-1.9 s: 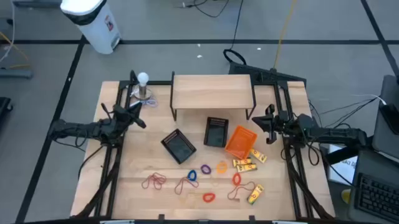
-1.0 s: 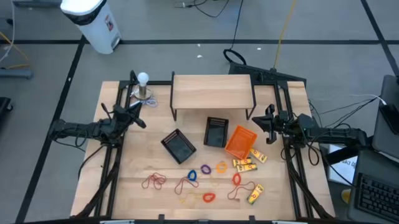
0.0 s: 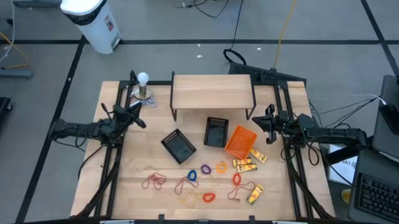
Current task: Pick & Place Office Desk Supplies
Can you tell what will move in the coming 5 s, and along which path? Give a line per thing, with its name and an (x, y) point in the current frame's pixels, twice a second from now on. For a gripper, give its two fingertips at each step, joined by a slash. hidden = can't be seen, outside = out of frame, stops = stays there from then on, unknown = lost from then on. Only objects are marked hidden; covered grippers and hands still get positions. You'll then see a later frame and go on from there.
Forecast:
robot's left gripper: (141, 103)/(142, 103) (141, 103)/(142, 103) (143, 104)/(144, 104) (154, 120)/(154, 121) (157, 123)/(157, 123) (160, 129)/(160, 129) (167, 154)/(167, 155) (175, 168)/(178, 175) (179, 175)/(185, 183) stops

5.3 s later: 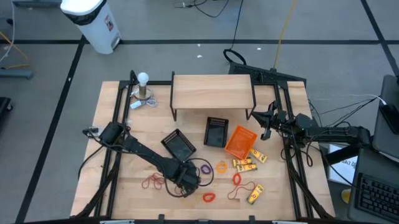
long red rubber band: (186, 185) (175, 171) (162, 154) (154, 135) (152, 135) (157, 135) (161, 135) (171, 138) hidden hidden hidden
robot's left gripper: (181, 180)/(181, 181) (184, 178)/(184, 178) (166, 142)/(166, 142) (151, 130)/(151, 130) (150, 131)/(150, 131) (151, 132)/(151, 132) (158, 129)/(158, 129) (168, 135)/(168, 135) (174, 139)/(174, 139) (175, 143)/(175, 143) (174, 141)/(175, 145)

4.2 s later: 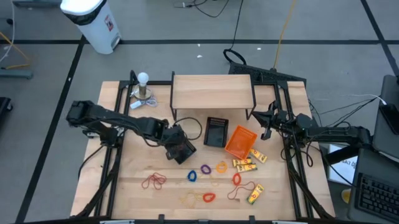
robot's left gripper: (175, 141)/(175, 141) (175, 143)/(175, 143) (174, 139)/(176, 145) (168, 127)/(169, 134) (157, 115)/(157, 115) (151, 107)/(151, 107) (154, 112)/(154, 112) (159, 118)/(159, 118) (160, 121)/(160, 121) stops

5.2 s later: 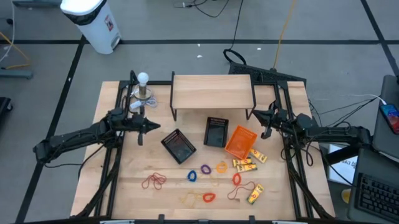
robot's right gripper: (252, 112)/(252, 112) (252, 112)/(252, 112) (249, 112)/(249, 112) (244, 119)/(244, 119) (237, 137)/(238, 133) (238, 164)/(237, 156) (239, 180)/(237, 171) (238, 192)/(236, 183) (234, 198)/(231, 191) (234, 199)/(230, 191) (235, 196)/(235, 194)

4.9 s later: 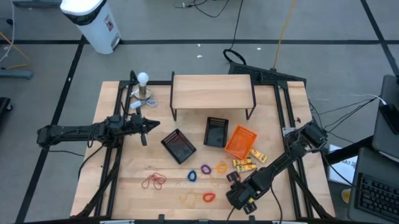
long red rubber band: hidden hidden hidden (236, 189) (236, 189) (236, 189) (236, 189) (236, 189) (236, 187) (238, 175) (240, 164)
robot's right gripper: (235, 197)/(234, 194) (231, 194)/(231, 194) (228, 190)/(228, 190) (240, 188)/(240, 183) (238, 192)/(240, 182) (237, 190)/(239, 182) (239, 188)/(241, 181) (244, 185)/(245, 180) (238, 185)/(238, 185) (236, 172)/(236, 172) (241, 156)/(241, 156)

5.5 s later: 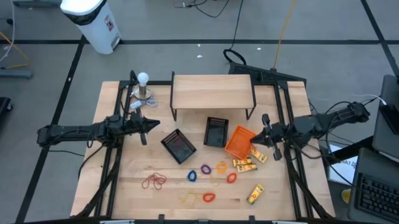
long red rubber band: (251, 148) (252, 144) (250, 143) (248, 140) (238, 136) (216, 137) (199, 139) (187, 142) (184, 143) stops
robot's right gripper: (251, 140)/(251, 140) (253, 134)/(253, 134) (251, 134)/(251, 134) (249, 131)/(249, 131) (235, 125)/(235, 125) (214, 126)/(214, 126) (195, 132)/(195, 132) (184, 135)/(184, 135) (182, 136)/(182, 136) stops

